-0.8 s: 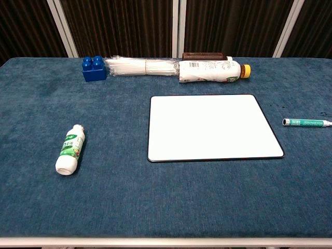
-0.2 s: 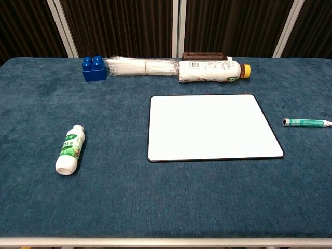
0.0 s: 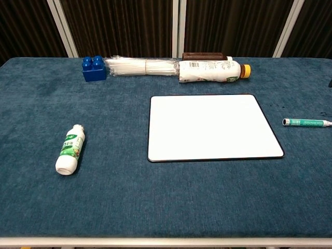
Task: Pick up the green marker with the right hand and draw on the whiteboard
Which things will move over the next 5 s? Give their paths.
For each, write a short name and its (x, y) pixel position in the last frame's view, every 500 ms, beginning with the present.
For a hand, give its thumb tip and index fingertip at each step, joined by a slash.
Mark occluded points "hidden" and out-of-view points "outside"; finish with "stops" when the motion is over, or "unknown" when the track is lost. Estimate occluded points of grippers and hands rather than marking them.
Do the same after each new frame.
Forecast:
green marker: (308, 123) (308, 123) (308, 123) (308, 123) (307, 120) (247, 106) (196, 98) (188, 101) (194, 101) (190, 106) (206, 105)
right robot hand: (331, 104)/(329, 86) (309, 123)/(298, 114) (305, 124)/(295, 115) (300, 126)/(293, 117) (296, 125)/(290, 115) (238, 103)/(238, 92) (190, 89)/(193, 79) (183, 92)/(186, 82) (189, 93)/(192, 82) (184, 97)/(187, 87) (200, 98)/(202, 88)

